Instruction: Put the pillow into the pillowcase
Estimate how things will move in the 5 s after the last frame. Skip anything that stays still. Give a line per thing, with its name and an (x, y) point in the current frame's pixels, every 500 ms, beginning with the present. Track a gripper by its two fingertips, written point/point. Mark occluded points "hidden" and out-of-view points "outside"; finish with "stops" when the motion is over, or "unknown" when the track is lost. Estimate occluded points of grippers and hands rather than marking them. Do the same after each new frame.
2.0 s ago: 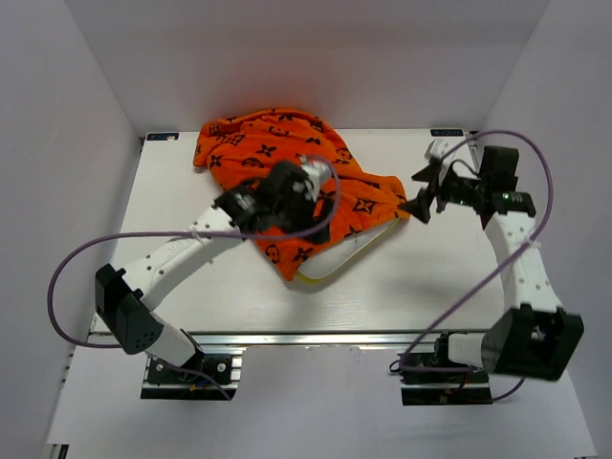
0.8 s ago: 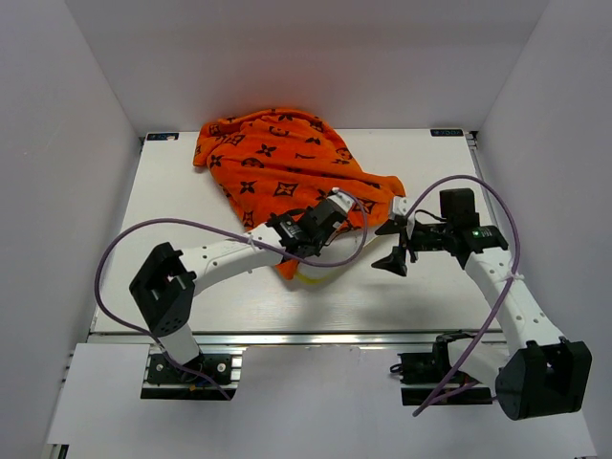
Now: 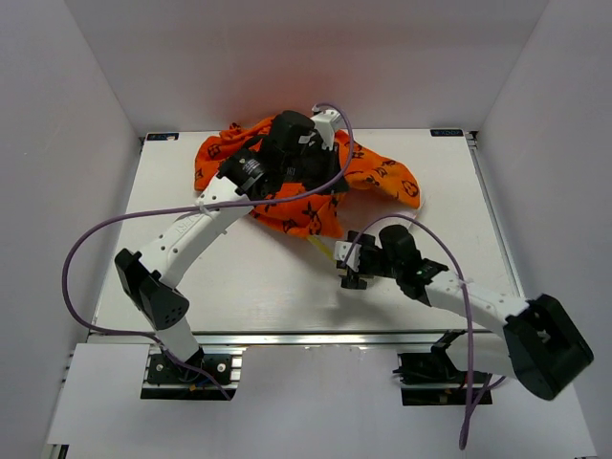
white pillow with yellow band: (329, 191) (330, 190) (331, 190) (330, 178) (330, 165) (329, 163) (337, 169) (355, 176) (354, 184) (354, 186) (352, 191)
orange patterned pillowcase: (299, 175) (299, 173) (299, 173) (296, 161) (293, 148) (297, 139) (316, 133) (339, 130) (336, 136) (335, 140) (331, 159)
robot's left gripper: (349, 187)/(349, 187) (337, 190)/(337, 190) (334, 181)/(334, 181) (340, 177)/(340, 177) (364, 134)/(364, 134) (395, 80)/(395, 80) (397, 137)/(397, 137) (366, 129)/(375, 124) (316, 211)/(331, 215) (307, 203)/(323, 209) (327, 200)/(327, 200)
robot's right gripper: (338, 274)/(343, 244) (343, 252)/(347, 224) (360, 262)/(365, 234) (345, 219)/(346, 219) (332, 163)/(333, 162) (358, 99)/(359, 100) (390, 144)/(390, 145) (418, 164)/(435, 169) (452, 187)/(474, 188) (442, 205)/(461, 199) (419, 233)/(432, 212)

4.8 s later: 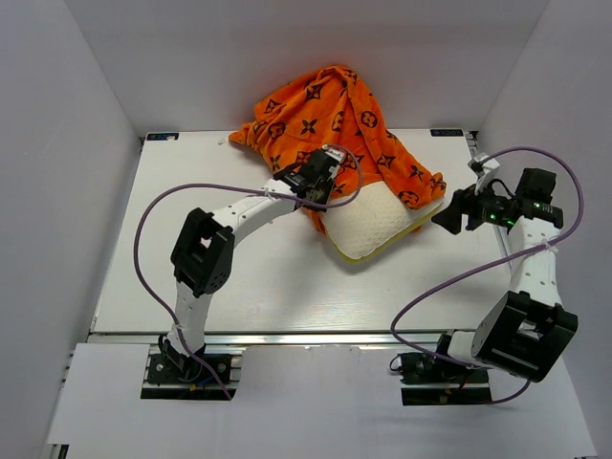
white pillow with yellow band: (354, 186) (350, 197) (335, 201) (320, 204) (308, 209) (312, 217) (315, 226) (316, 227) (315, 226) (307, 218) (307, 205)
orange patterned pillowcase: (335, 140) (327, 179) (315, 190) (302, 200) (291, 209) (290, 211) (289, 213) (286, 212) (285, 211) (279, 203) (279, 189)
robot's left gripper: (318, 205)/(318, 205) (349, 172)/(349, 172) (345, 186)/(345, 186) (359, 176)/(359, 176) (354, 193)/(354, 193) (332, 254)/(333, 254) (336, 213)/(350, 213) (333, 224)/(353, 227) (328, 217)/(337, 220) (343, 204)/(343, 204) (356, 136)/(356, 136)
robot's right gripper: (431, 217)/(447, 207) (389, 265)/(394, 233) (371, 235)/(373, 225) (356, 167)/(356, 167) (334, 212)/(337, 201) (384, 246)/(400, 222) (374, 234)/(393, 242) (367, 223)/(383, 238) (366, 217)/(381, 232) (356, 216)/(362, 221) (336, 171)/(338, 169)

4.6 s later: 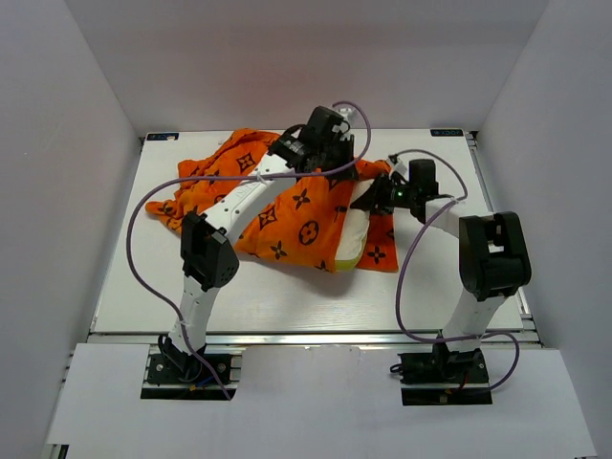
white pillow with yellow band: (306, 216) (307, 203) (307, 190) (308, 177) (309, 177) (310, 177) (310, 177) (295, 172) (266, 163) (264, 171) (267, 176)
orange patterned pillowcase: (278, 202) (279, 186) (280, 171) (280, 155) (280, 167) (279, 170) (278, 170) (261, 171) (231, 172) (229, 179) (235, 186)
robot's left gripper: (359, 178)/(359, 178) (360, 112)/(360, 112) (363, 122)/(363, 122) (370, 125)/(370, 124) (353, 125)/(365, 111) (345, 183)/(371, 183) (326, 194)/(352, 197) (307, 191)/(307, 191) (274, 155)/(274, 155) (270, 170)/(270, 170) (271, 164)/(271, 164)
robot's right gripper: (350, 205)/(353, 207) (329, 178)/(330, 175) (331, 167)/(333, 163) (330, 176)/(342, 160) (388, 181)/(406, 166) (385, 189)/(402, 179) (394, 189)/(414, 179) (391, 193)/(406, 188) (337, 186)/(350, 183) (309, 180)/(323, 183) (302, 187)/(311, 192)

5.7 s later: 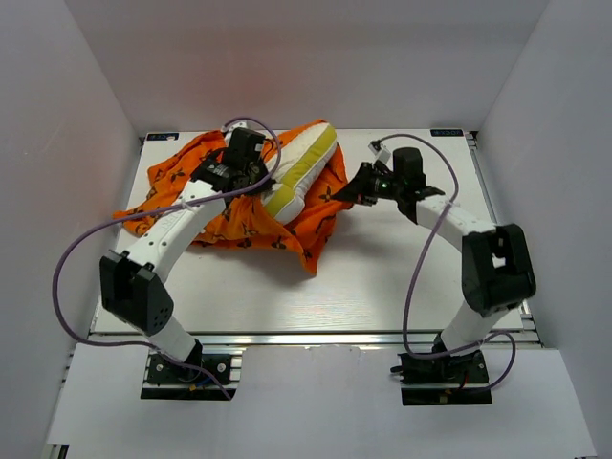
white pillow with yellow band: (272, 183) (291, 192) (298, 193) (301, 196) (305, 197) (303, 196) (300, 195) (303, 194) (312, 191) (322, 188) (325, 198)
orange patterned pillowcase: (244, 196) (273, 199) (280, 197) (281, 198) (281, 197) (280, 195) (278, 194) (286, 193) (299, 192) (310, 190) (311, 189)
robot's left gripper: (266, 183)/(266, 183) (282, 208)/(282, 208) (282, 211)/(282, 211) (300, 219)/(300, 219) (306, 223)/(306, 223) (304, 221)/(304, 221) (302, 219)/(302, 219) (303, 218)/(303, 218) (307, 212)/(307, 212) (291, 169)/(310, 166) (353, 171)/(375, 187)
robot's right gripper: (335, 197)/(335, 197) (372, 211)/(372, 211) (393, 234)/(393, 234) (393, 223)/(398, 223) (364, 205)/(376, 199) (357, 219)/(371, 212) (351, 223)/(360, 218) (362, 204)/(362, 204) (374, 208)/(374, 208) (375, 210)/(375, 210) (377, 215)/(377, 215)

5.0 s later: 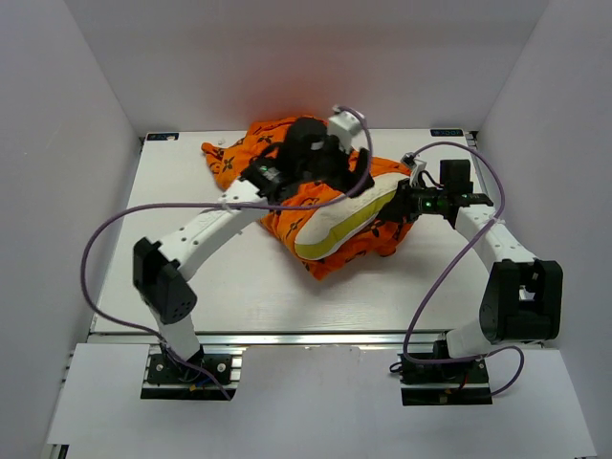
white pillow with yellow band: (325, 198) (327, 201) (330, 204) (332, 206) (328, 201) (325, 197) (327, 197) (328, 197) (322, 206) (319, 213) (318, 214)
orange patterned pillowcase: (311, 189) (312, 189) (313, 189) (315, 189) (313, 189) (311, 188) (311, 186) (311, 187) (304, 197) (299, 201) (298, 202)
robot's left gripper: (350, 166)/(372, 181) (347, 186)/(366, 204) (357, 210)/(357, 210) (352, 215)/(353, 216) (349, 207)/(349, 207) (349, 196)/(350, 196) (348, 198)/(348, 197) (349, 207)/(350, 207) (343, 217)/(344, 217) (341, 226)/(342, 226) (342, 225)/(343, 225)
robot's right gripper: (377, 215)/(377, 215) (377, 214)/(377, 214) (395, 206)/(395, 206) (399, 200)/(406, 198) (369, 234)/(390, 238) (370, 229)/(379, 232) (394, 220)/(394, 220) (412, 194)/(412, 194) (431, 148)/(431, 148) (414, 146)/(417, 146) (357, 240)/(378, 241)

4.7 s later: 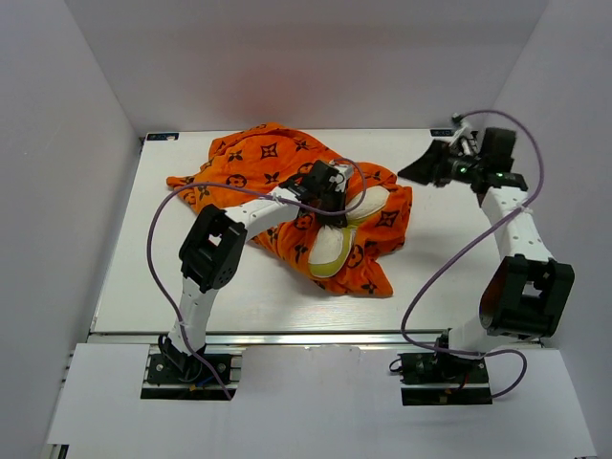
orange patterned pillowcase: (299, 201) (298, 202) (297, 203) (298, 199) (298, 197) (298, 201) (300, 203) (309, 216) (304, 209) (299, 202) (298, 201)
robot's left gripper: (342, 225)/(343, 225) (342, 225)/(343, 225) (341, 227)/(342, 227) (341, 226)/(342, 226) (342, 225)/(343, 225) (345, 228)/(346, 228) (343, 238)/(345, 238) (340, 231)/(345, 230) (334, 188)/(343, 186) (330, 189)/(340, 187) (355, 221)/(366, 224)
robot's right gripper: (396, 173)/(406, 174) (358, 239)/(380, 240) (353, 231)/(362, 232) (376, 222)/(376, 222) (366, 188)/(366, 188) (327, 212)/(327, 212) (307, 211)/(307, 211) (396, 194)/(406, 172) (364, 238)/(378, 231) (366, 223)/(380, 223) (368, 228)/(382, 230)

